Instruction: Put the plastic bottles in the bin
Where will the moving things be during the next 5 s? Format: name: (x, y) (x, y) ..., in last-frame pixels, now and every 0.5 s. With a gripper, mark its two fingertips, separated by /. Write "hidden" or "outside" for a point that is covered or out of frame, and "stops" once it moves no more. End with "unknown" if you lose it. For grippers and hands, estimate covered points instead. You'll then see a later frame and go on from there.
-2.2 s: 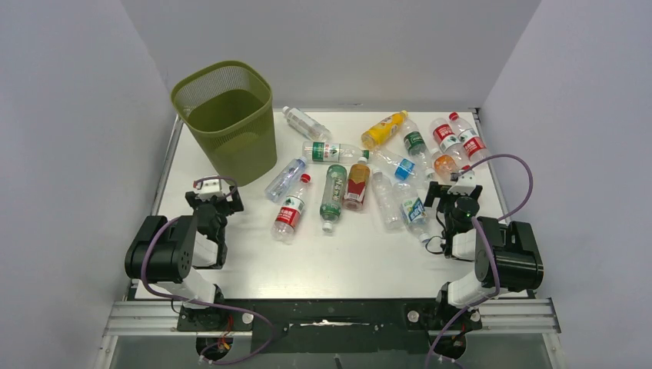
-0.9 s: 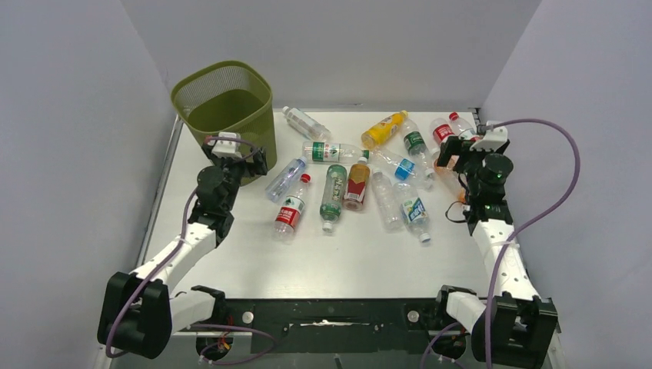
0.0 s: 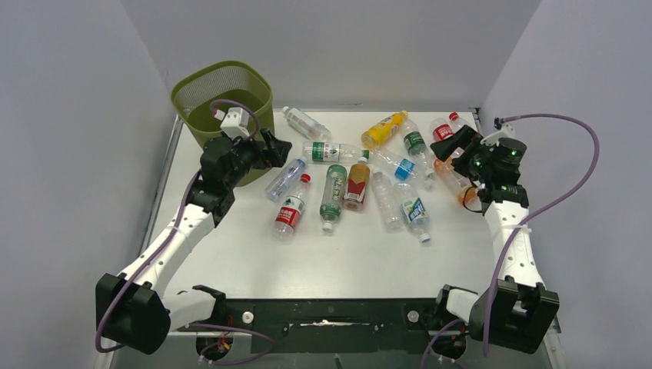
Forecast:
clear bottle with red label and red cap: (291, 209) (291, 209) (291, 209) (291, 209) (291, 209) (291, 209) (291, 208) (298, 198) (305, 154) (274, 91) (217, 66)
robot's left gripper: (264, 142)/(290, 143) (274, 164)/(297, 160) (278, 176)/(300, 173) (280, 198)/(305, 196) (269, 206)/(297, 204) (269, 212)/(297, 210) (272, 215)/(298, 215) (285, 213)/(300, 214) (296, 163)/(313, 164) (267, 103)/(286, 102) (186, 79)/(205, 73)
robot's right gripper: (432, 145)/(453, 158) (395, 146)/(416, 156) (395, 154)/(417, 163) (389, 178)/(410, 187) (381, 184)/(402, 192) (376, 185)/(398, 193) (374, 192)/(395, 198) stops

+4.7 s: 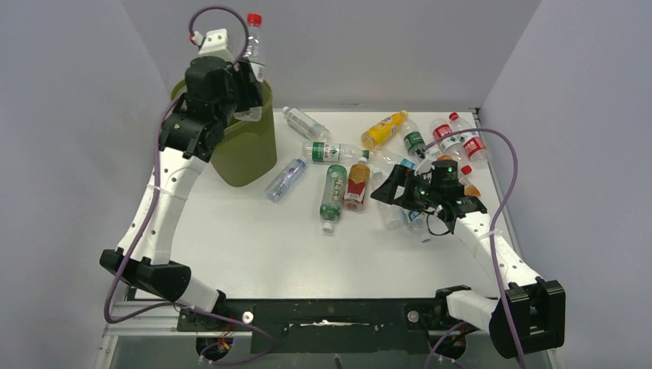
clear bottle with red label and red cap: (251, 68) (195, 65) (228, 114) (236, 122) (238, 123) (238, 123) (241, 122) (241, 122) (241, 122) (241, 137) (240, 141)
green bottle with white cap: (333, 197) (333, 197) (333, 197) (333, 197) (333, 197) (333, 197) (331, 197) (328, 197) (316, 139) (239, 78) (229, 110)
robot's left gripper: (238, 89)/(258, 86) (184, 85)/(203, 78) (191, 101)/(218, 91) (235, 90)/(266, 88) (288, 163)/(315, 162) (301, 186)/(326, 185) (314, 197)/(338, 196) (323, 198)/(336, 198) (312, 148)/(327, 149) (235, 69)/(253, 67) (186, 89)/(214, 83)

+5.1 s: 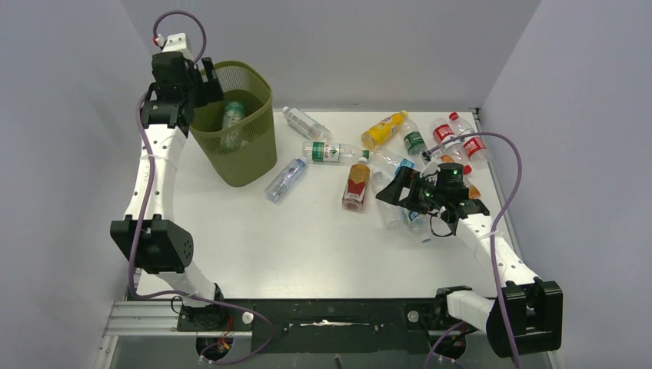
pale blue water bottle: (286, 179) (286, 179) (286, 179) (286, 179) (286, 179) (287, 179) (287, 134) (253, 62) (217, 80) (227, 110) (230, 125)
robot's left gripper: (187, 94)/(217, 88) (210, 96)/(240, 91) (276, 129)/(306, 136) (274, 170)/(301, 177) (271, 178)/(295, 183) (278, 186)/(293, 189) (282, 142)/(298, 144) (234, 73)/(253, 72) (202, 94)/(229, 90) (209, 99)/(239, 95) (243, 127)/(270, 123)

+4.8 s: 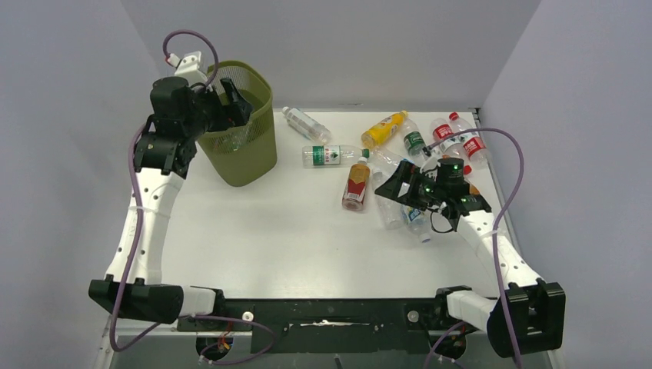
amber tea bottle with red label: (357, 184) (357, 184) (357, 184) (357, 184) (357, 184) (357, 184) (357, 183) (355, 183) (350, 189) (346, 192) (345, 193)
robot's left gripper: (224, 110)/(252, 106) (264, 166)/(288, 161) (274, 186)/(298, 183) (312, 204)/(335, 205) (324, 201)/(349, 204) (333, 188)/(357, 192) (335, 187)/(359, 192) (337, 189)/(352, 192) (330, 193)/(344, 196) (325, 201)/(340, 204) (320, 196)/(346, 203)
robot's right gripper: (377, 191)/(397, 198) (374, 172)/(393, 183) (372, 174)/(390, 188) (373, 190)/(398, 199) (396, 193)/(426, 203) (404, 191)/(432, 202) (398, 210)/(424, 220) (395, 211)/(420, 221) (395, 210)/(420, 219) (393, 212)/(418, 221) (390, 213)/(414, 223)

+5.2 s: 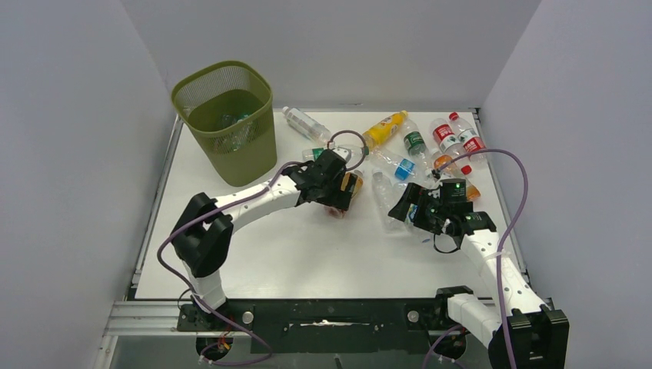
amber tea bottle with red label: (344, 194) (344, 188) (343, 183) (338, 168) (317, 111) (247, 61) (239, 108) (249, 123) (250, 123) (250, 123) hidden
robot's left gripper: (322, 196)/(347, 204) (325, 198)/(348, 209) (326, 198)/(343, 206) (320, 182)/(338, 190) (299, 133)/(320, 138) (236, 87)/(259, 85) (208, 94)/(238, 89) (203, 90)/(234, 84) (207, 88)/(239, 80) (259, 111)/(291, 108) (287, 118)/(319, 121)
robot's right gripper: (390, 213)/(414, 223) (389, 215)/(413, 224) (387, 217)/(411, 226) (385, 218)/(408, 227) (379, 220)/(403, 229) (376, 220)/(400, 229) (375, 219)/(398, 228) (373, 221)/(396, 229) (369, 228)/(392, 236) stops

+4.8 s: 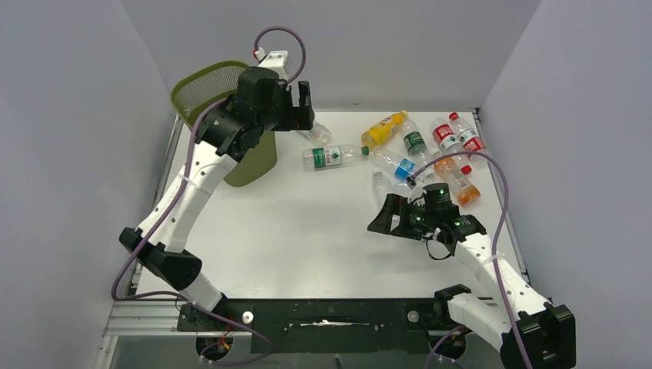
clear bottle with green-white label and green cap: (334, 156) (334, 156) (334, 156) (334, 156) (334, 155) (333, 155) (334, 142) (336, 123) (335, 89) (308, 45) (268, 26)
robot's left gripper: (280, 114)/(312, 115) (300, 130)/(328, 138) (304, 135)/(328, 147) (307, 148)/(327, 163) (308, 149)/(327, 164) (313, 156)/(328, 170) (312, 160)/(326, 172) (311, 141)/(327, 153) (310, 100)/(330, 111) (286, 63)/(311, 70) (245, 44)/(271, 46)

